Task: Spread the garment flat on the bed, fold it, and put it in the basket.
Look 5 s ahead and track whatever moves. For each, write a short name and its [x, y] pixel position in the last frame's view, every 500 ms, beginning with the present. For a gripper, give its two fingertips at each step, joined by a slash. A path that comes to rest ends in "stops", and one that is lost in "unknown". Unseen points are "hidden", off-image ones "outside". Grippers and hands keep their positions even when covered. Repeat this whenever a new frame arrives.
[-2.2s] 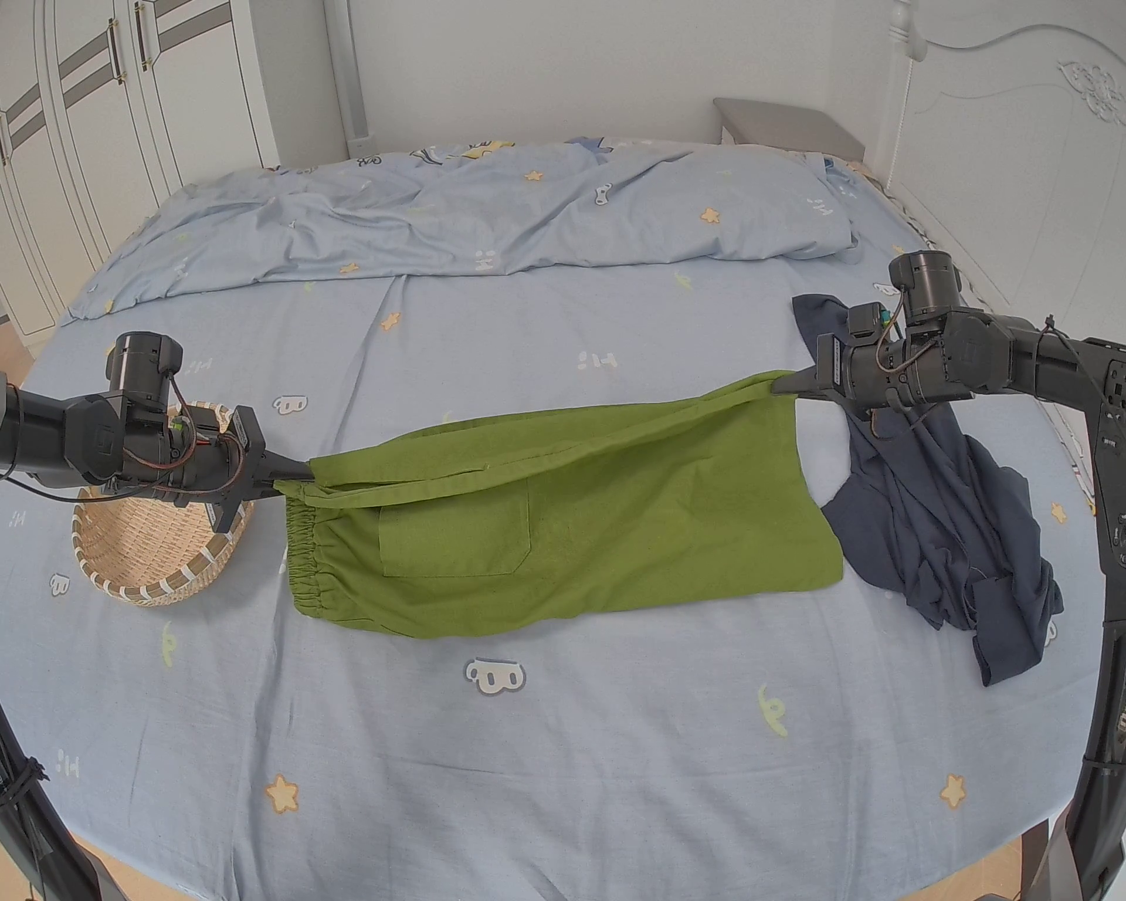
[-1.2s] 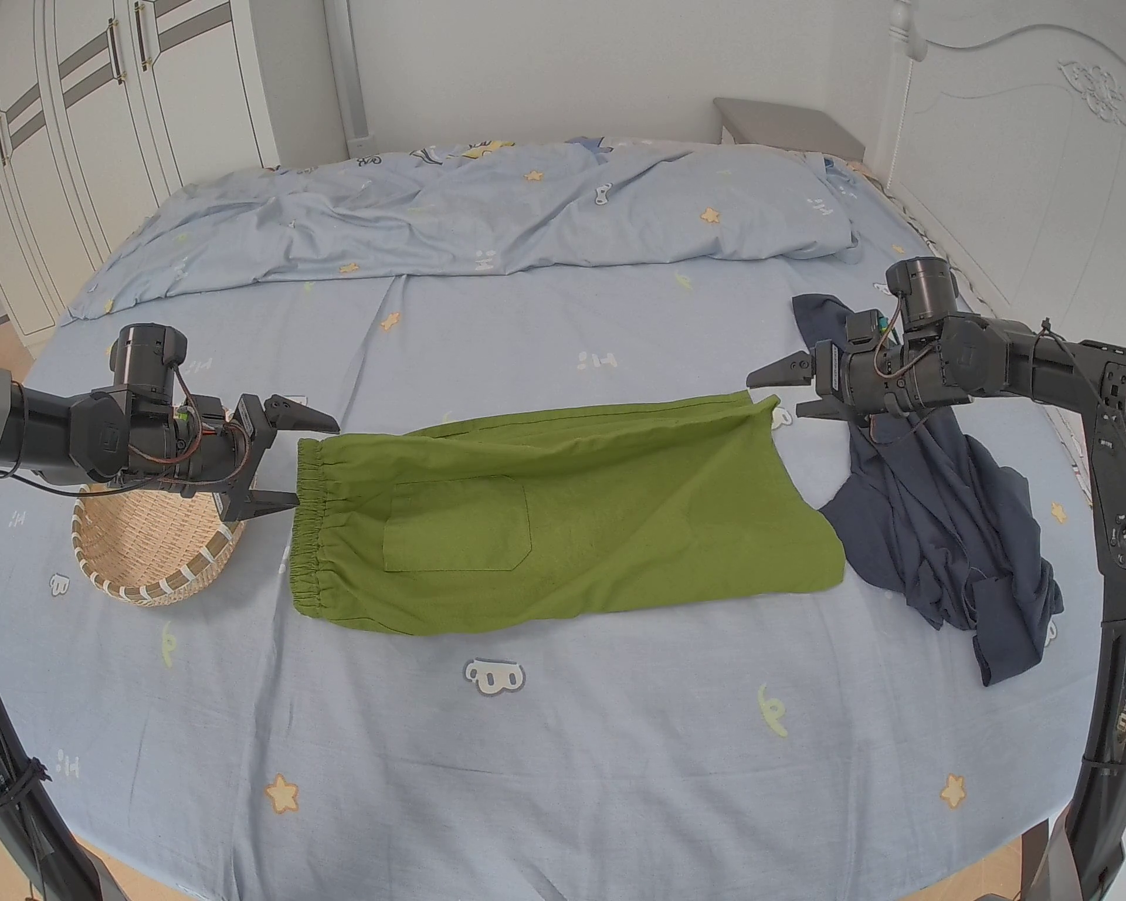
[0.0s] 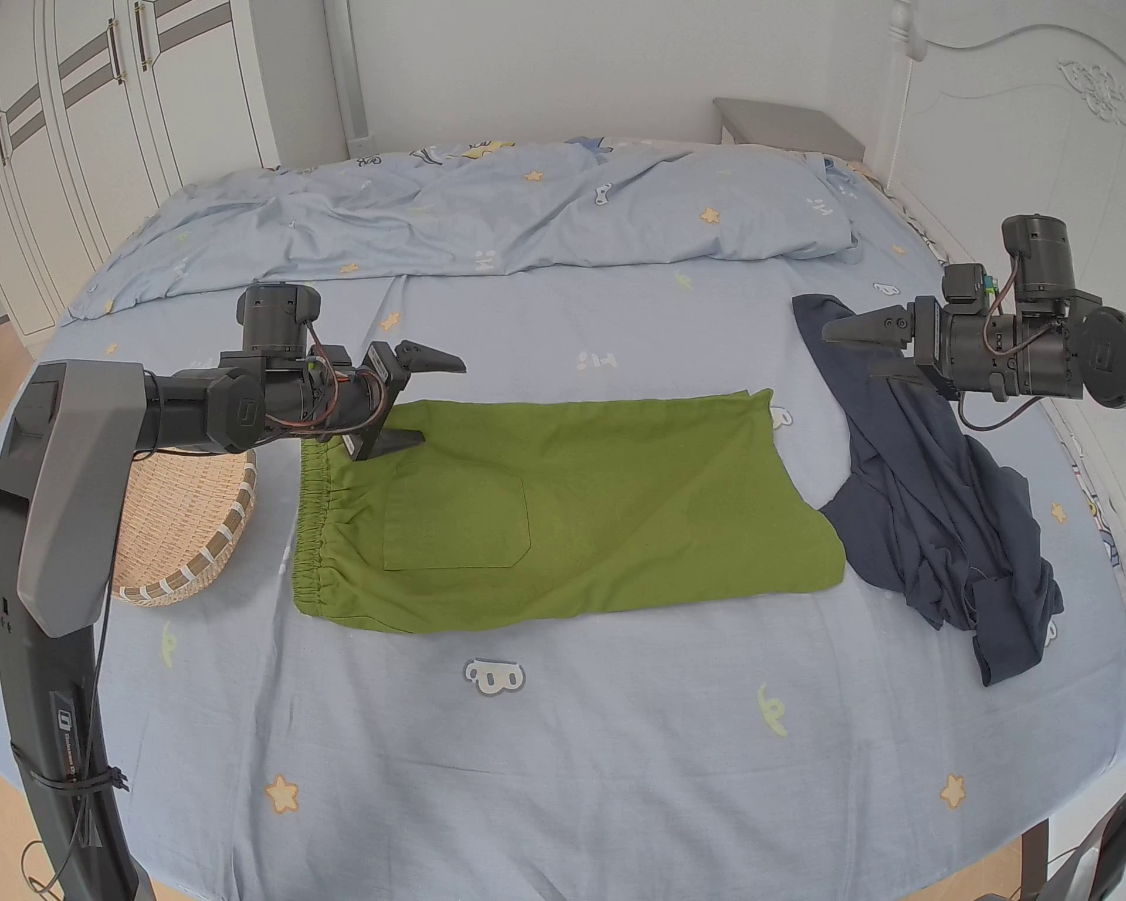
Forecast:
robot's left gripper: [417, 431]/[455, 365] [404, 455]/[438, 387] [370, 391]/[405, 308] [322, 526]/[355, 453] [278, 567]/[312, 510] [297, 536]/[331, 486] [316, 528]/[355, 489] [334, 538]/[375, 504] [351, 523]/[356, 519] [337, 512]/[342, 507] [337, 509]/[343, 504]
robot's right gripper: [822, 335]/[866, 367] [850, 343]/[890, 373] [852, 359]/[888, 387] [850, 378]/[883, 407] [848, 396]/[878, 423] [843, 399]/[873, 425] [841, 404]/[871, 428] [840, 405]/[871, 430] [841, 403]/[872, 428] [817, 394]/[852, 418] [768, 450]/[808, 468]

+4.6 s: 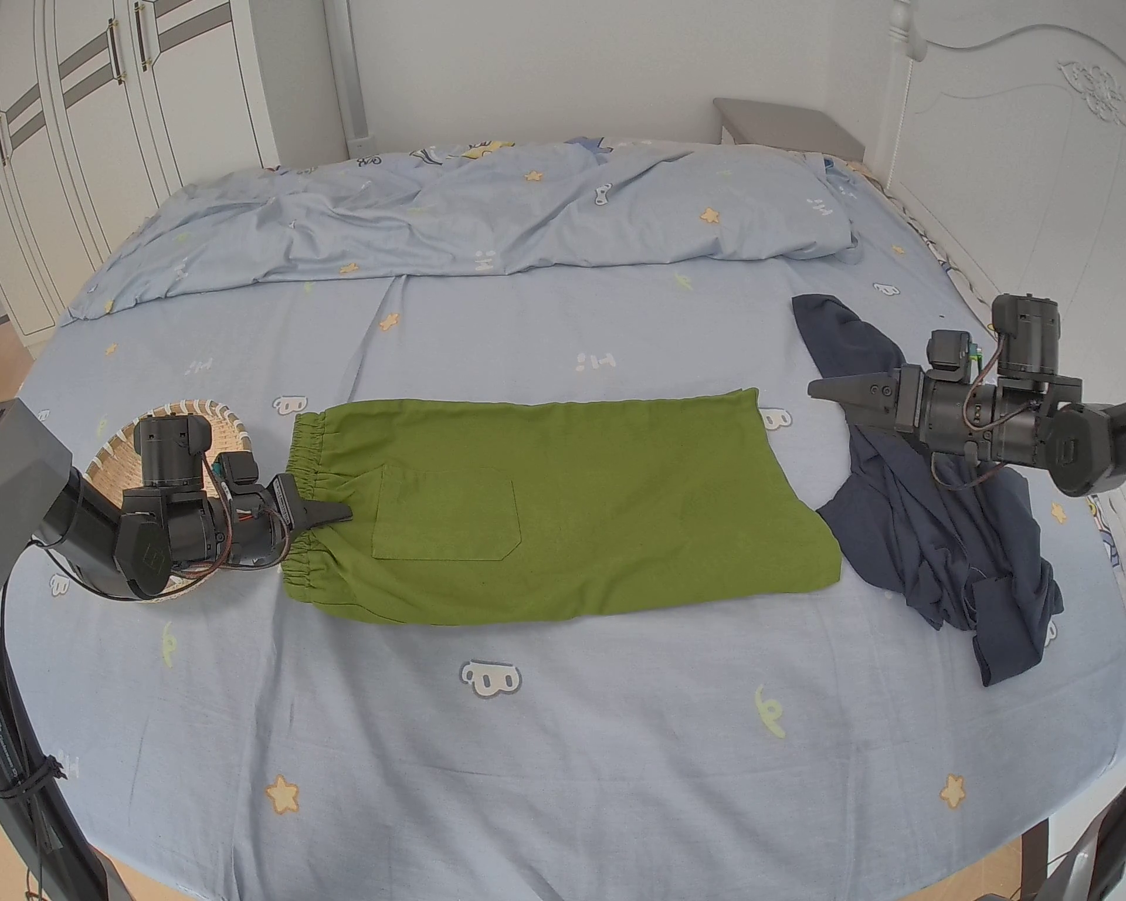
green shorts: [549, 503] [548, 503] [548, 504] [549, 505] [549, 504] [553, 506] [569, 527] [577, 599] [575, 712] [560, 752] [536, 761]
robot's left gripper: [336, 511]/[342, 506] [337, 508]/[342, 503] [336, 506]/[341, 501] [337, 507]/[343, 502] [337, 506]/[342, 501] [335, 511]/[341, 506] [326, 533]/[332, 527] [307, 606]/[313, 602] [283, 729]/[290, 728] [282, 759]/[289, 759] [268, 762]/[276, 763]
robot's right gripper: [806, 392]/[842, 416] [762, 462]/[802, 478] [755, 490]/[795, 505] [732, 507]/[773, 519] [762, 509]/[765, 511] [776, 483]/[779, 485] [792, 473]/[796, 475] [826, 541]/[829, 543] [855, 681]/[858, 681] [832, 729]/[841, 728] [823, 694]/[861, 695]

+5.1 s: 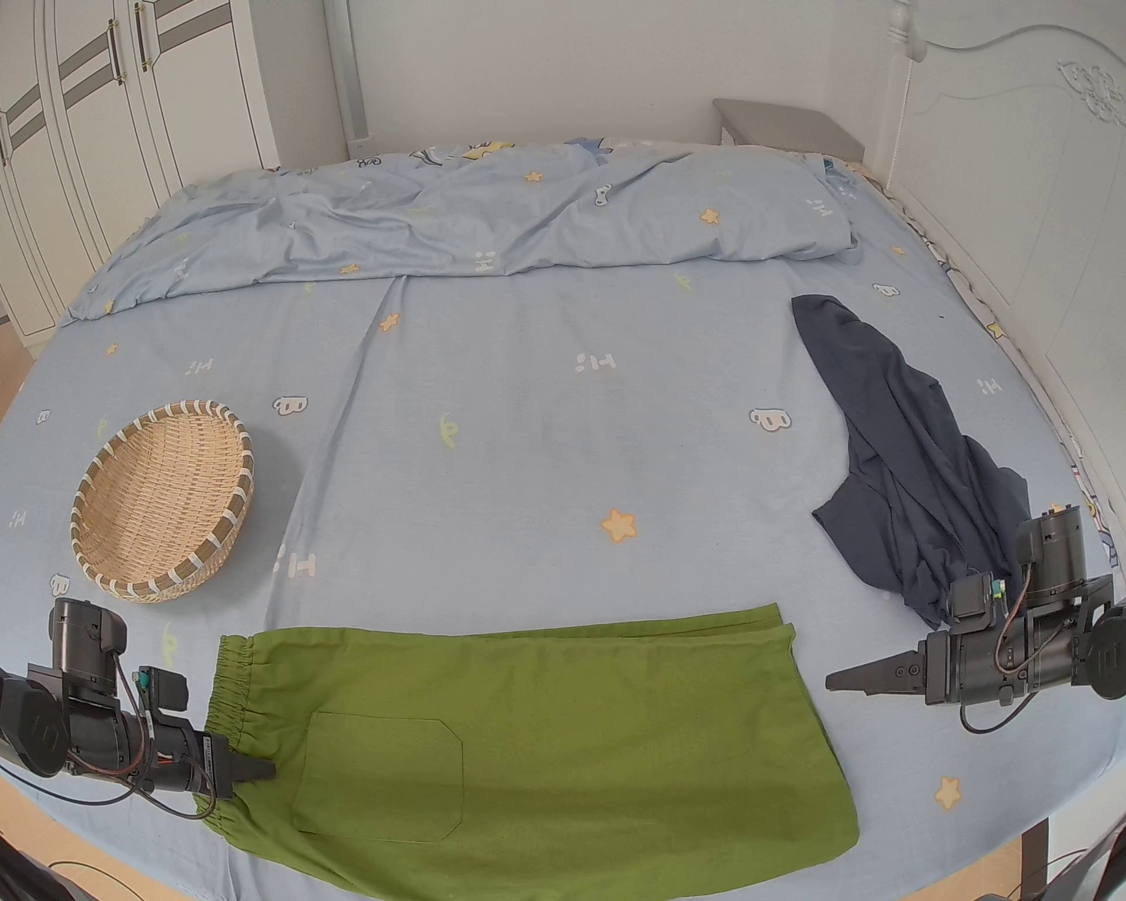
green shorts: [531, 762] [514, 760] [507, 756] [503, 754] [499, 752] [484, 747] [448, 728] [438, 724] [435, 725] [460, 722] [516, 736]
robot's left gripper: [258, 759]/[266, 760] [239, 731]/[248, 733] [234, 723]/[242, 725] [227, 713]/[235, 714] [225, 715]/[233, 716] [211, 704]/[220, 706] [170, 645]/[179, 647] [151, 655]/[161, 659] [199, 657]/[211, 661] [290, 642]/[304, 646] [452, 677]/[471, 680]
robot's right gripper: [824, 684]/[860, 687] [775, 703]/[805, 694] [740, 822]/[761, 808] [713, 848]/[759, 819] [726, 809]/[773, 791] [787, 679]/[815, 673] [829, 562]/[847, 571] [864, 547]/[875, 559] [878, 530]/[888, 545] stops

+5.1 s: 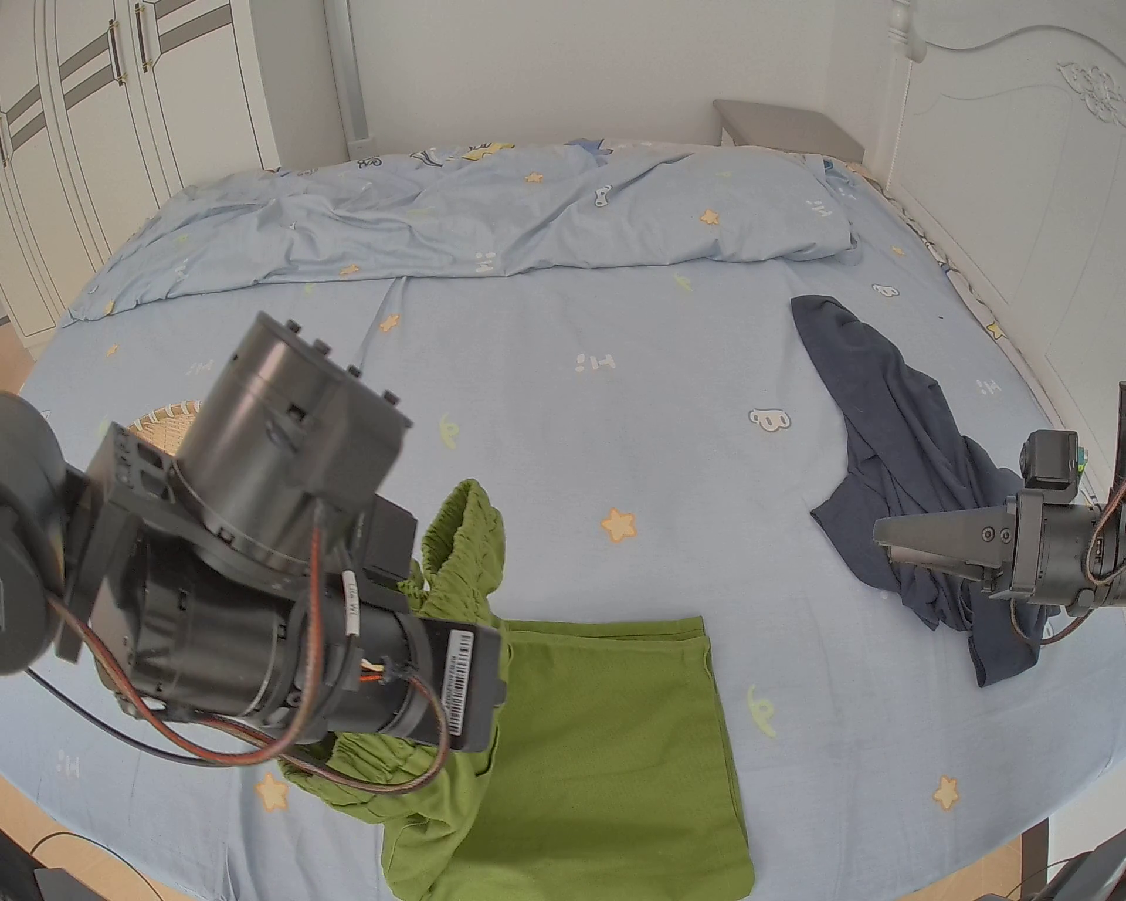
green shorts: [528, 739] [550, 746] [572, 754] [589, 759] [602, 762] stops
robot's left gripper: [480, 677]/[499, 680] [612, 696]/[634, 699] [654, 727]/[675, 730] [639, 729]/[730, 742] [653, 665]/[790, 655] [487, 688]/[583, 664] [424, 721]/[496, 696] [434, 757]/[499, 738] [439, 768]/[499, 752] [417, 751]/[461, 733] [430, 783]/[477, 779]
robot's right gripper: [872, 533]/[885, 549] [868, 536]/[883, 553] [866, 538]/[882, 555] [864, 541]/[881, 557] [862, 543]/[880, 559] [777, 688]/[801, 670] [695, 817]/[740, 790] [708, 828]/[762, 813] [715, 823]/[771, 804] [756, 774]/[802, 752] [836, 622]/[866, 618]

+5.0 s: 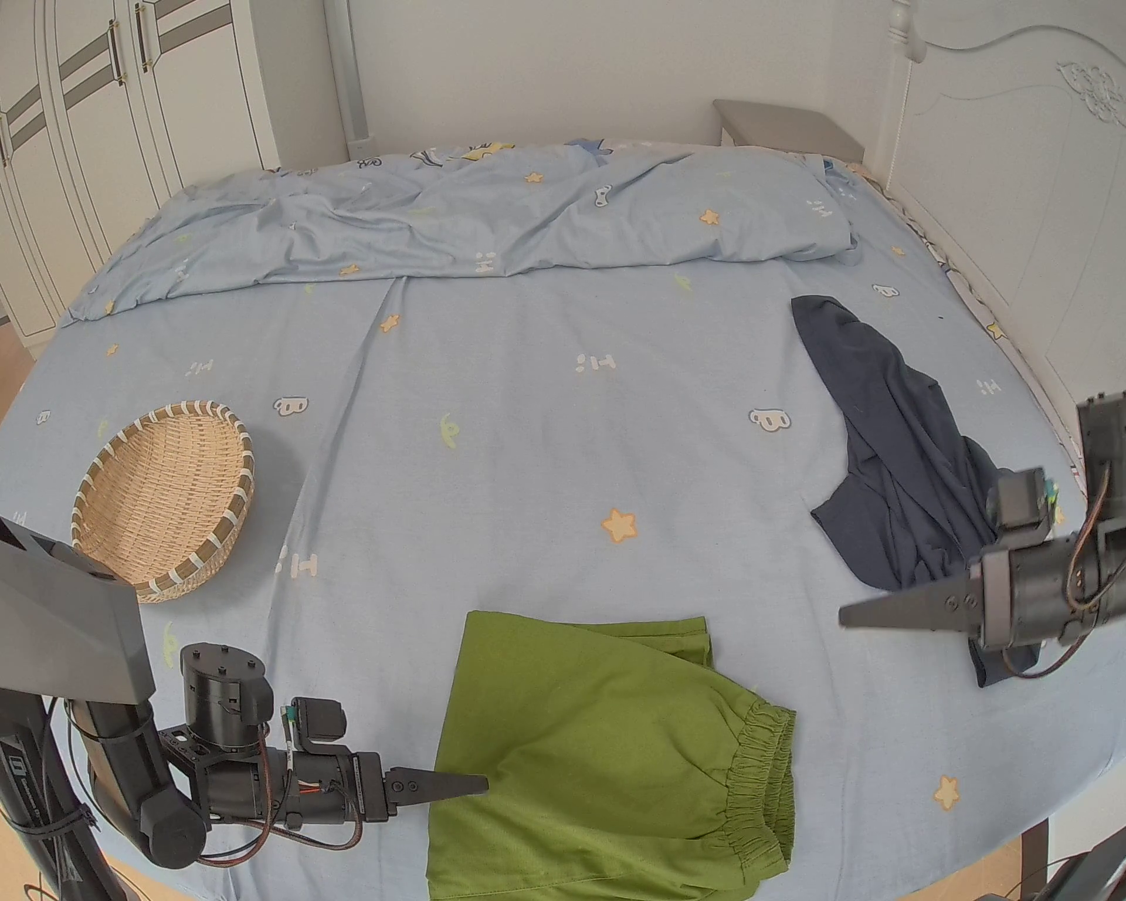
green shorts: [602, 764] [604, 761] [606, 758] [603, 750] [584, 741] [519, 667] [521, 656] [523, 665] [456, 590] [370, 488] [295, 424]
robot's left gripper: [430, 783]/[477, 779] [474, 790]/[525, 785] [503, 763]/[546, 757] [520, 738]/[524, 736] [511, 723]/[515, 720] [469, 617]/[472, 614] [473, 618]/[476, 615] [478, 628]/[481, 626] [422, 536]/[426, 533] [321, 383]/[324, 380] [226, 313]/[228, 310]
robot's right gripper: [836, 622]/[866, 618] [884, 547]/[899, 553] [884, 557]/[899, 561] [884, 559]/[899, 562] [883, 554]/[900, 560] [881, 555]/[899, 561] [883, 553]/[900, 559] [884, 553]/[901, 559] stops

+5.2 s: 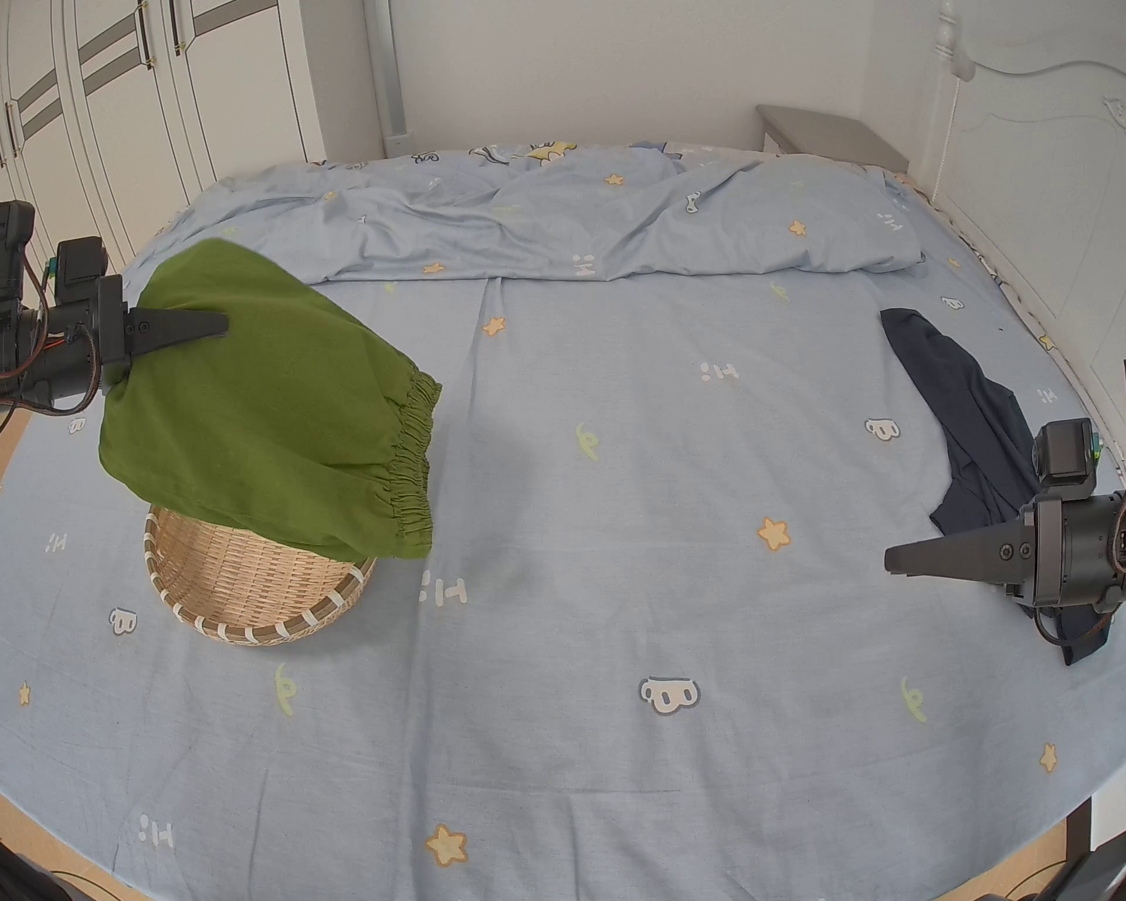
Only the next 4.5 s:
green shorts: [267, 408] [270, 453] [272, 498] [279, 508] stops
robot's left gripper: [216, 317]/[218, 314] [209, 399]/[211, 396] [206, 487]/[209, 484] [199, 502]/[220, 482] [131, 480]/[181, 443] [60, 401]/[112, 356] outside/[13, 570] [58, 783]/[127, 870] [51, 756]/[128, 798] [48, 754]/[125, 795]
robot's right gripper: [884, 561]/[901, 563] [886, 563]/[901, 564] [882, 572]/[897, 571] [880, 575]/[896, 573] [878, 579]/[894, 576] [934, 617]/[958, 567] [1059, 746]/[1077, 654] [1051, 828]/[1087, 745] [1059, 751]/[1109, 714] [1056, 758]/[1115, 716]

